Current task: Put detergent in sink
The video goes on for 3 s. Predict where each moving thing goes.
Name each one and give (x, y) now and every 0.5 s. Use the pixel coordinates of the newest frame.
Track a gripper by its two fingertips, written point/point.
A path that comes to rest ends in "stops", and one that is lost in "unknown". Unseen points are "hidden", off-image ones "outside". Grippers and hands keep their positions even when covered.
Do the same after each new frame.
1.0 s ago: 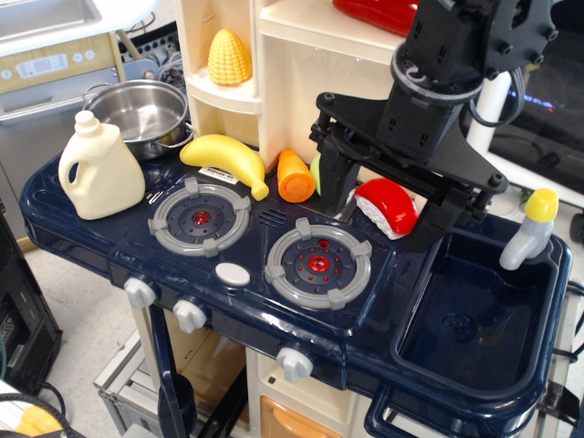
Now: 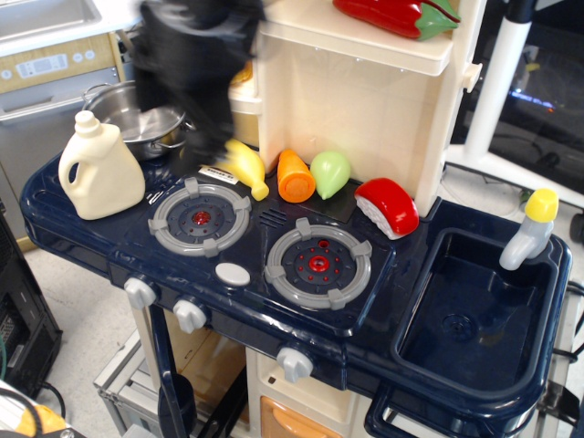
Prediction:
cream detergent jug: (100, 171) (100, 171) (100, 171) (104, 171) (120, 172) (257, 176) (429, 228)
black robot gripper: (148, 109)/(187, 172) (110, 93)/(130, 146) (93, 100)/(105, 148) (102, 138)/(113, 160) (117, 145)/(134, 164) (237, 148)/(281, 167) (407, 195)/(464, 224)

